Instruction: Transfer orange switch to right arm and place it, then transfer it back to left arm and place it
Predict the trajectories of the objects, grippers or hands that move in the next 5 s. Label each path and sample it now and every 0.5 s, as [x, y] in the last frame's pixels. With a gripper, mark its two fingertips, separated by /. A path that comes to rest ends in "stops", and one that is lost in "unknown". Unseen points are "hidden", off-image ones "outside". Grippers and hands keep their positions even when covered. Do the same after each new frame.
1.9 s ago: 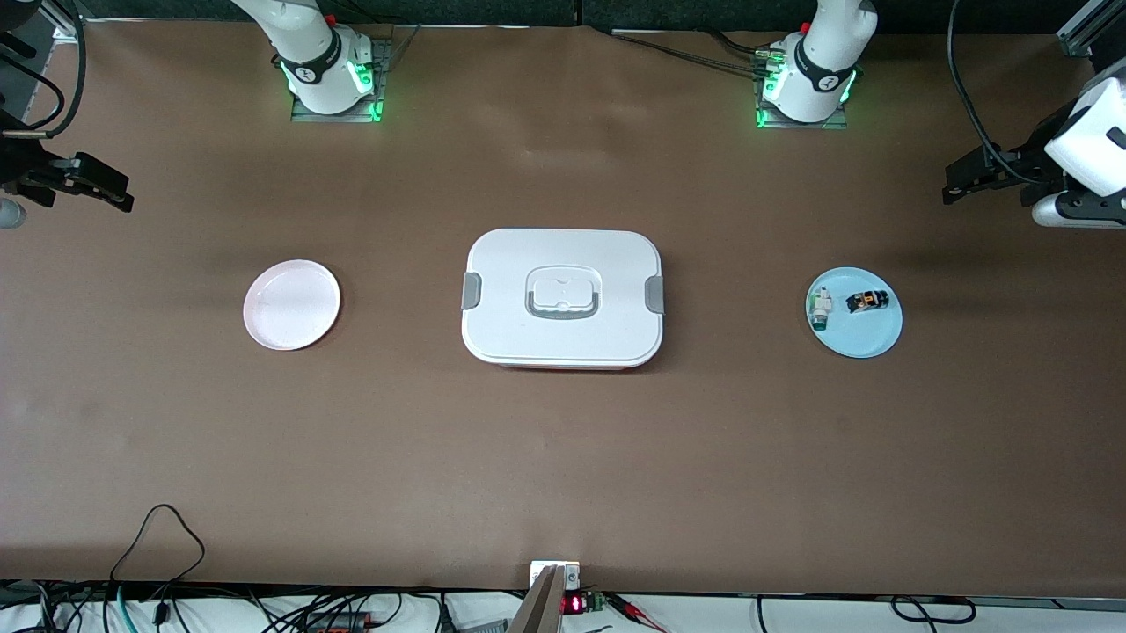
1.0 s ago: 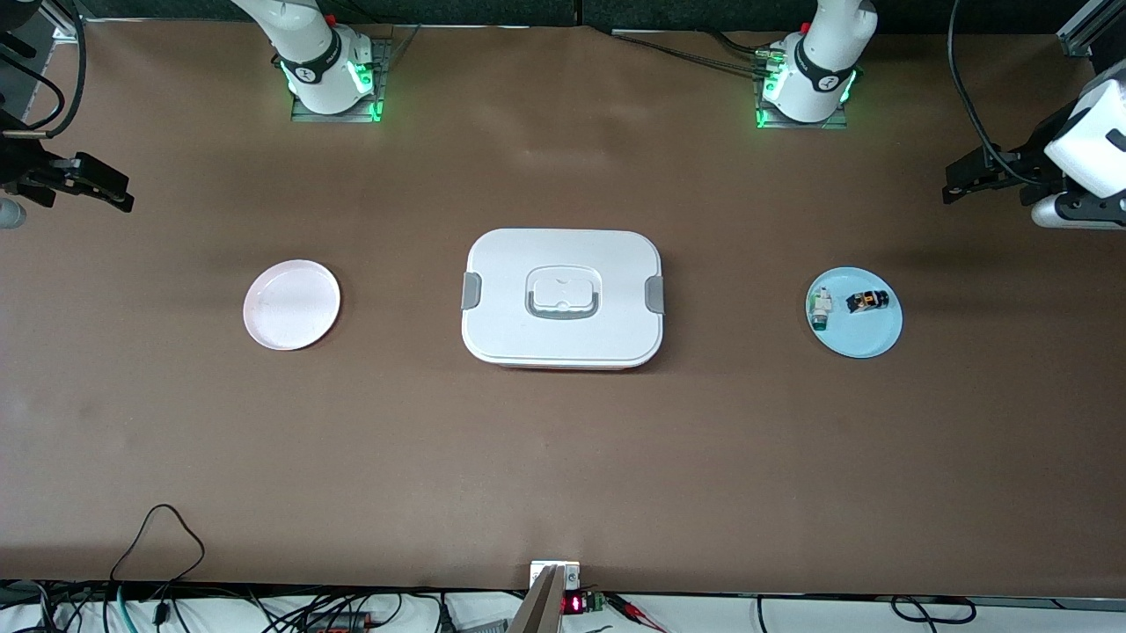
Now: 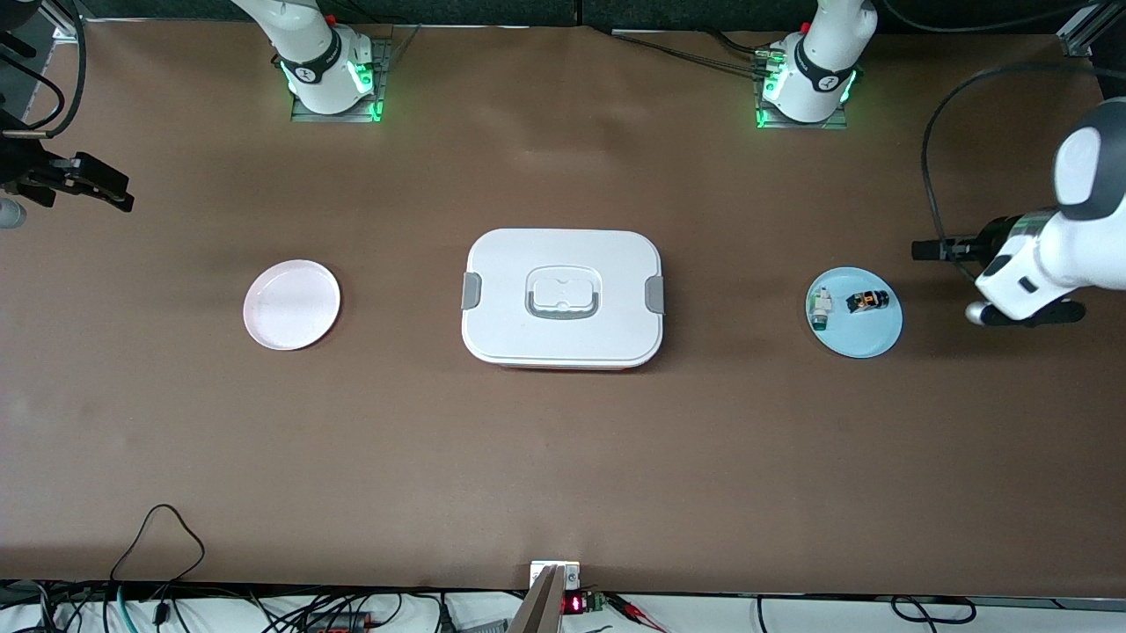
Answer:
orange and black switch: [867, 301] [867, 301] [867, 301] [867, 301] [867, 301] [867, 301] [867, 301] [865, 298] [865, 292] [841, 247] [802, 182]
robot's left gripper: [913, 251]/[971, 248] [887, 279]/[937, 275] [870, 290]/[916, 285] [861, 301]/[905, 296] [854, 305]/[898, 300] [851, 305]/[892, 299] [849, 304]/[884, 300] [849, 304]/[881, 300] [847, 298]/[881, 295] [849, 267]/[887, 267] [802, 190]/[843, 187]
robot's right gripper: [55, 201]/[127, 206] [55, 201]/[127, 205] [55, 201]/[127, 205] [56, 201]/[128, 206] [58, 202]/[130, 207] [62, 205]/[133, 210] [62, 206]/[133, 210] [78, 222]/[147, 226] [102, 234]/[169, 236] [124, 232]/[185, 232] [210, 242]/[259, 229]

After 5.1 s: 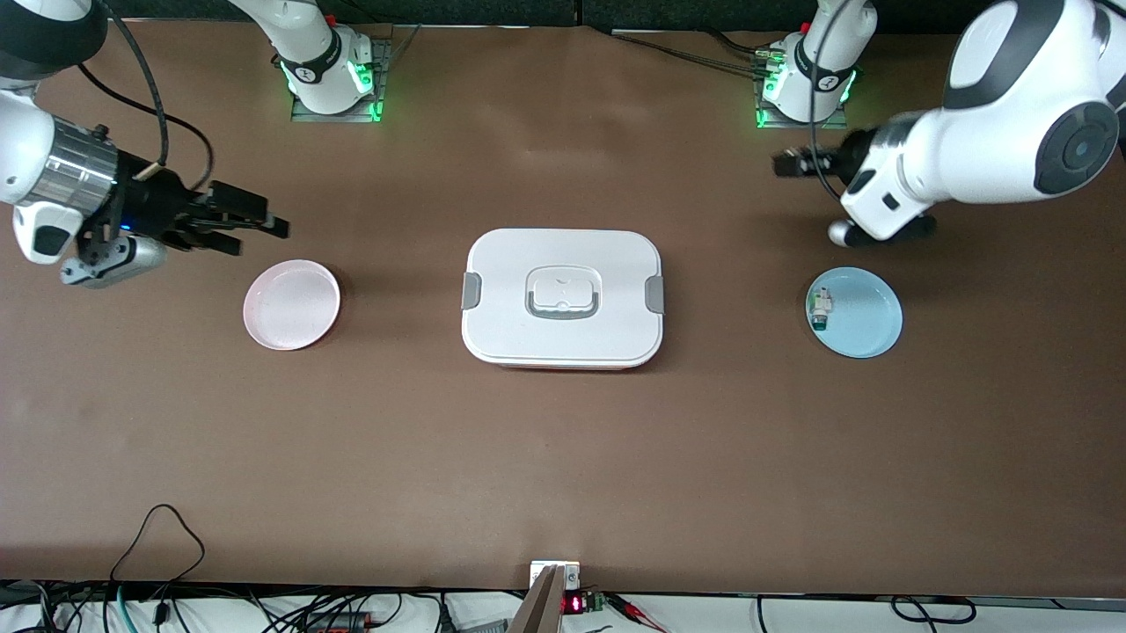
orange and black switch: [792, 164] [684, 76] [594, 67] [538, 97] [531, 102] [523, 108] [520, 114] stops
robot's left gripper: [777, 164]/[818, 160] [673, 77]/[714, 64] [582, 79]/[618, 52] [524, 121]/[550, 74] [505, 134]/[528, 84] [506, 135]/[528, 84] [508, 139]/[531, 87] stops
robot's right gripper: [240, 248]/[284, 232] [311, 257]/[336, 239] [349, 258]/[364, 241] [393, 241]/[396, 207] [409, 223]/[401, 183] [445, 191]/[427, 153] [476, 173]/[453, 139] [506, 150]/[486, 114] [520, 149]/[499, 115] [533, 144]/[515, 112] [539, 137]/[524, 110]

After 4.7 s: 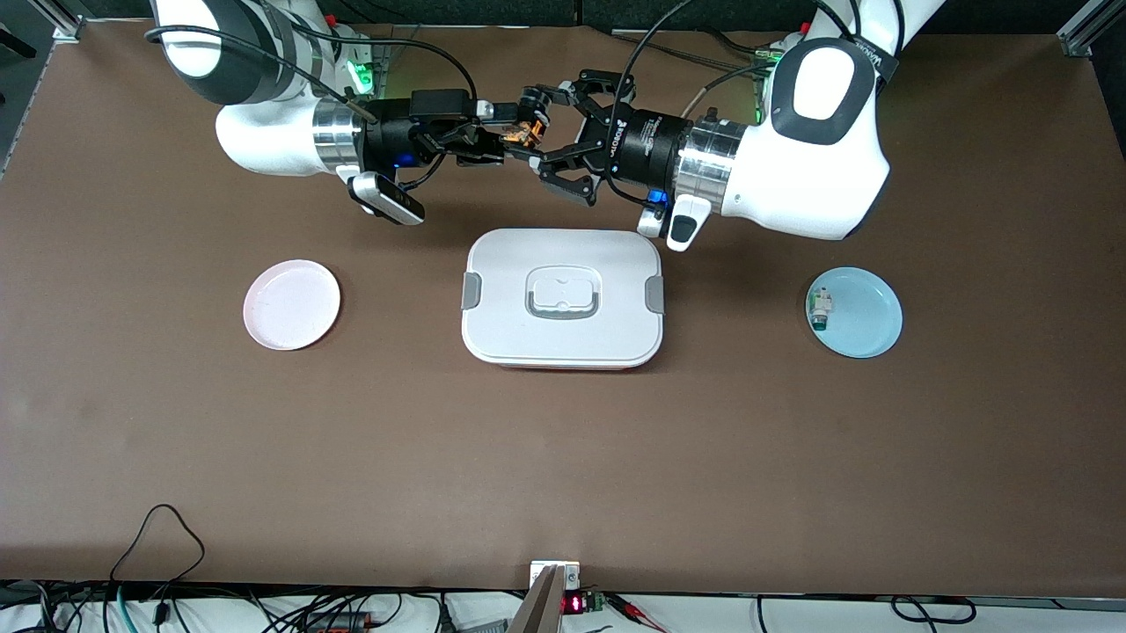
orange and black switch: [526, 120] [526, 121] [526, 121] [522, 125] [515, 132] [501, 146] [459, 183] [376, 224] hidden hidden hidden
robot's left gripper: [513, 146]/[535, 94] [514, 146]/[535, 94] [514, 146]/[535, 94] [515, 155]/[539, 92] [517, 162]/[544, 90] [520, 166]/[546, 93] [542, 150]/[580, 93] [580, 112]/[635, 97] [647, 122]/[712, 112] [708, 152]/[775, 152] [764, 159]/[834, 160]
robot's right gripper: [535, 142]/[519, 112] [540, 135]/[528, 112] [540, 130]/[533, 116] [540, 130]/[533, 117] [539, 132]/[533, 118] [513, 157]/[507, 143] [470, 191]/[472, 177] [383, 236]/[394, 221] [277, 268]/[289, 253] [273, 304]/[280, 287] [272, 306]/[277, 290]

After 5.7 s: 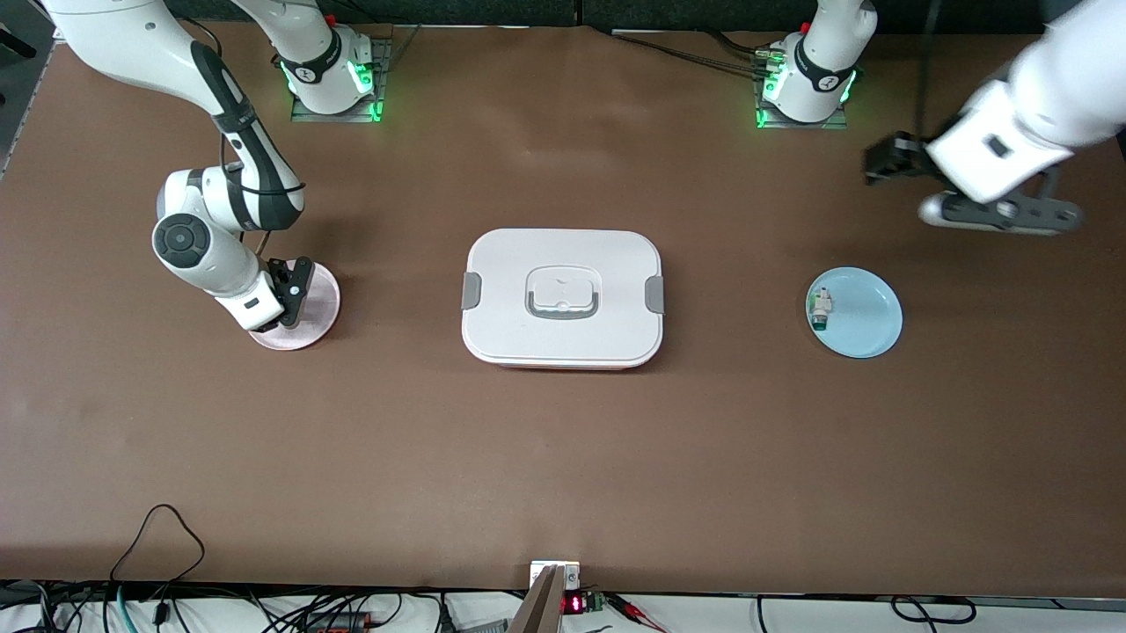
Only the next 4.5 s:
robot's left gripper: [871, 179]/[943, 186] [928, 210]/[1000, 222] [926, 195]/[997, 198] [908, 190]/[978, 193] [905, 188]/[975, 191] [917, 187]/[987, 189] [915, 188]/[984, 188] [921, 189]/[990, 188] stops
robot's right gripper: [282, 317]/[287, 302] [282, 322]/[290, 298] [250, 328]/[287, 293] [230, 307]/[281, 285] [170, 258]/[231, 252] [39, 235]/[114, 243] [53, 235]/[121, 246] [75, 222]/[141, 231] [65, 223]/[134, 230] [61, 224]/[130, 230]

